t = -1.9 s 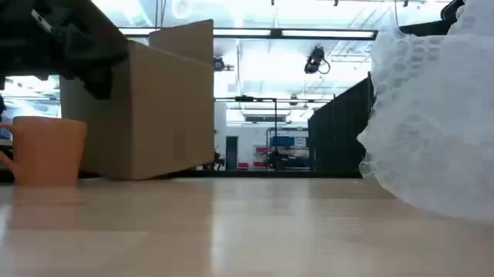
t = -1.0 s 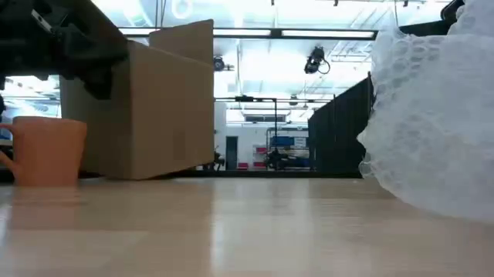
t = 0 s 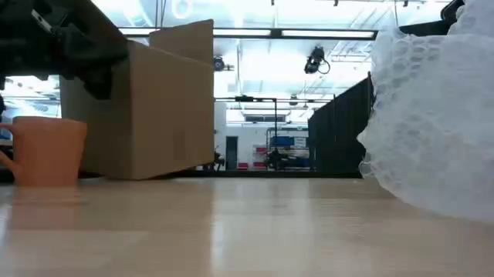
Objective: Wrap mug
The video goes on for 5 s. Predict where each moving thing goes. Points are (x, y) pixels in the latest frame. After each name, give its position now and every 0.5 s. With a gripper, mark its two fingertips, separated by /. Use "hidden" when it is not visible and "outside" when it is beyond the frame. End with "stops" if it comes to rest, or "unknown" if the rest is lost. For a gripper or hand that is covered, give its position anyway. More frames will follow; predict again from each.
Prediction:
cardboard box: (137, 100) (137, 100) (139, 95) (158, 94) (160, 94) (157, 95) (157, 95) (157, 95) (179, 95) (215, 95) (215, 95)
left gripper: (103, 99)/(126, 54) (103, 95)/(128, 49) (102, 55)/(116, 19) (152, 39)/(159, 16) outside outside outside (96, 23)/(104, 12) (121, 30)/(129, 20) outside (126, 29)/(128, 25)
right gripper: (390, 29)/(394, 34) (390, 29)/(394, 34) (390, 29)/(394, 34) (396, 18)/(399, 23) (397, 17)/(399, 22) (388, 27)/(391, 32) (365, 53)/(367, 58) (348, 55)/(349, 61) (333, 55)/(334, 61) (309, 38)/(310, 44) (303, 71)/(305, 75)

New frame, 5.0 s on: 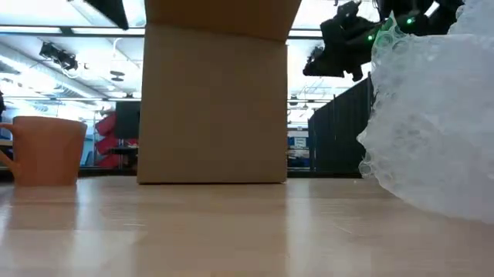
cardboard box: (215, 95) (217, 93) (247, 81) (257, 90) (255, 93) (245, 94) (243, 95) (247, 95) (251, 96) (256, 97) (257, 97)
left gripper: (126, 29)/(128, 25) (146, 67)/(149, 18) (177, 67)/(175, 16) (176, 72)/(183, 33) (151, 58)/(155, 48) (121, 70)/(124, 67) (113, 62)/(68, 66) (100, 68)/(61, 72) (84, 80)/(69, 80) (69, 92)/(76, 89) (68, 87)/(77, 86)
right gripper: (303, 71)/(305, 75) (283, 80)/(286, 85) (310, 52)/(315, 57) (349, 65)/(352, 69) (333, 88)/(336, 92) (324, 122)/(327, 100) (318, 114)/(323, 111) (311, 121)/(315, 125) (303, 134)/(307, 140) (295, 148)/(299, 154) (293, 148)/(297, 155)

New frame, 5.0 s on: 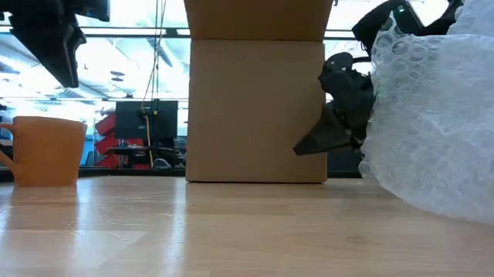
orange mug: (46, 152) (46, 152) (49, 152) (103, 144) (130, 144) (140, 146) stops
left gripper: (68, 87)/(77, 86) (60, 115)/(64, 107) (60, 144)/(64, 130) (106, 123)/(112, 110) (127, 127)/(140, 109) (134, 123)/(150, 107) (139, 109)/(152, 100) outside outside (261, 2)/(196, 32) (266, 20)/(197, 39)
right gripper: (293, 148)/(297, 155) (294, 149)/(298, 155) (294, 149)/(298, 155) (314, 130)/(317, 136) (332, 108)/(336, 114) (339, 99)/(344, 104) (340, 98)/(344, 102) outside outside outside outside

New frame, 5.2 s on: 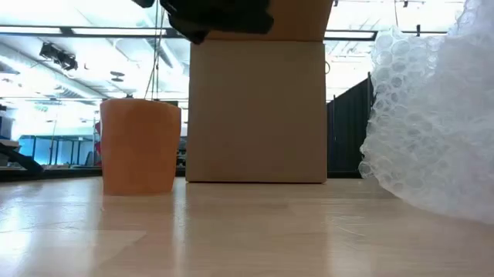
large bubble wrap sheet: (444, 125) (444, 125) (432, 128) (414, 132) (401, 130) stops
small bubble wrap sheet: (475, 85) (475, 85) (458, 83) (422, 75) (373, 48) (398, 38) hidden hidden hidden hidden hidden
left gripper: (269, 32)/(198, 43) (265, 49)/(199, 48) (273, 54)/(238, 48) (278, 67)/(285, 55) (267, 70)/(273, 60) (270, 45)/(269, 32) (279, 26)/(233, 23) (285, 32)/(222, 33) (286, 75)/(252, 72) (287, 117)/(281, 112) (292, 123)/(298, 117)
right gripper: outside outside outside (465, 19)/(475, 23) outside outside outside (386, 68)/(401, 70) (376, 55)/(399, 57) (365, 43)/(398, 44) (381, 46)/(409, 47)

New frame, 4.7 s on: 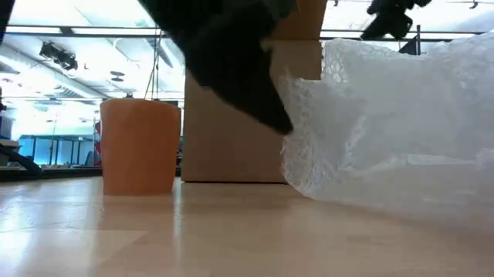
large bubble wrap sheet: (401, 129) (401, 129) (401, 128) (398, 102) (359, 114) (320, 125) (283, 131) (268, 128) (318, 115) (347, 108) (349, 108)
left gripper: (287, 134)/(293, 128) (295, 115)/(301, 109) (303, 96)/(310, 91) (307, 49)/(315, 43) outside outside outside outside outside outside outside
right gripper: (361, 38)/(398, 38) (394, 52)/(417, 53) (426, 65)/(436, 68) (436, 6)/(448, 8) outside outside outside outside outside outside outside

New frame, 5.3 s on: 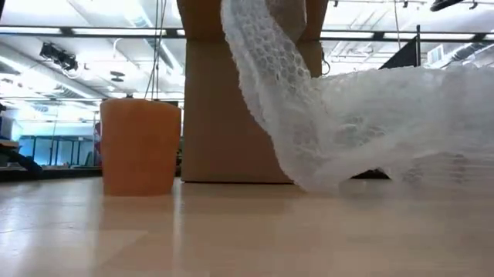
large bubble wrap sheet: (354, 109) (349, 111) (343, 112) (336, 78) (328, 45) (270, 86) (235, 127) (216, 123) (225, 124) (256, 134) (265, 131)

